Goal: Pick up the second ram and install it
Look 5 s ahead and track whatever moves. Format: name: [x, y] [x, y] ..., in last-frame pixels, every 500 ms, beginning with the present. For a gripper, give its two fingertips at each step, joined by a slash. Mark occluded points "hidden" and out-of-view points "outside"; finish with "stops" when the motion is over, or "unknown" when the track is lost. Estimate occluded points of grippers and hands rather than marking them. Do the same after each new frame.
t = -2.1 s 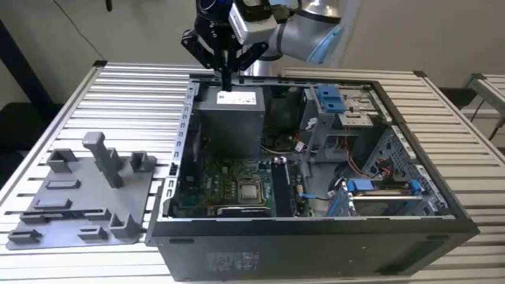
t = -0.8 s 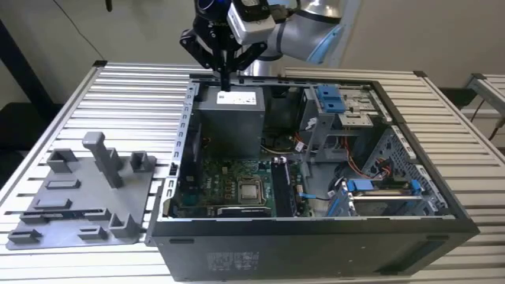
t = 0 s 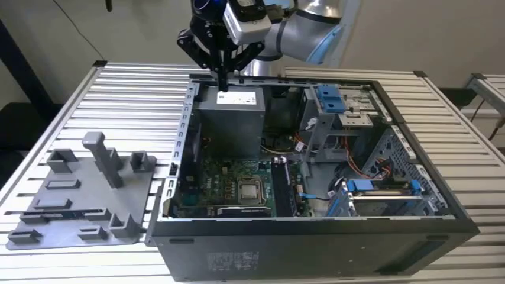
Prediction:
gripper: [223, 88]/[222, 88] [223, 88]/[222, 88] [223, 88]/[222, 88] [222, 88]/[222, 88] [220, 88]/[220, 88] [218, 89]/[218, 89] [214, 89]/[213, 89] [208, 89]/[208, 89] [203, 89]/[203, 89] [194, 89]/[193, 89] [185, 89]/[184, 89]

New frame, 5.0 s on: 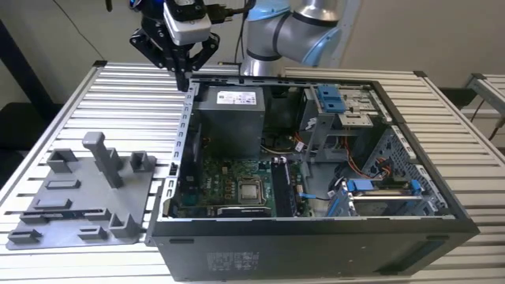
gripper: [185, 89]/[184, 89] [176, 89]/[175, 89] [169, 88]/[169, 88] [160, 89]/[160, 89] [152, 89]/[152, 89] [145, 89]/[145, 89] [138, 89]/[137, 89] [130, 88]/[130, 88] [122, 88]/[122, 88] [117, 88]/[116, 88] [109, 88]/[109, 88]

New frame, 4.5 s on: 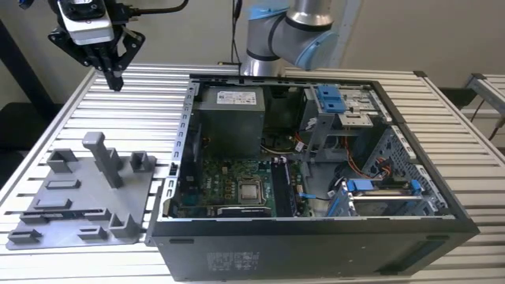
gripper: [117, 88]/[116, 88] [109, 88]/[109, 88] [100, 88]/[99, 88] [90, 88]/[89, 88] [81, 88]/[81, 88] [75, 89]/[75, 89] [71, 89]/[71, 89] [67, 90]/[67, 90] [63, 90]/[62, 90] [57, 91]/[57, 91] [52, 91]/[51, 91]

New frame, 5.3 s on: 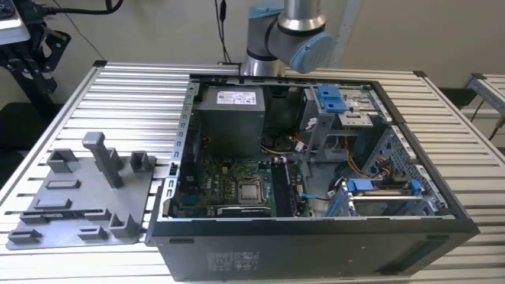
gripper: [49, 91]/[48, 91] [47, 91]/[47, 91] [47, 92]/[47, 92] [46, 95]/[45, 95] [43, 100]/[43, 100] [42, 104]/[41, 104] [39, 108]/[39, 108] [37, 113]/[36, 113] [34, 118]/[34, 118] [31, 123]/[31, 123] [28, 129]/[28, 129]

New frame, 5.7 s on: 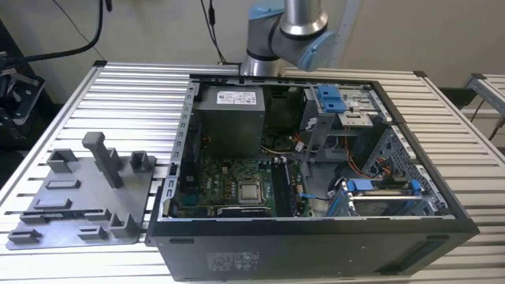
gripper: [24, 136]/[23, 136] [20, 142]/[20, 142] [18, 147]/[17, 147] [18, 147]/[17, 147] [18, 147]/[17, 147] [18, 147]/[17, 147] [17, 148]/[17, 148] stops

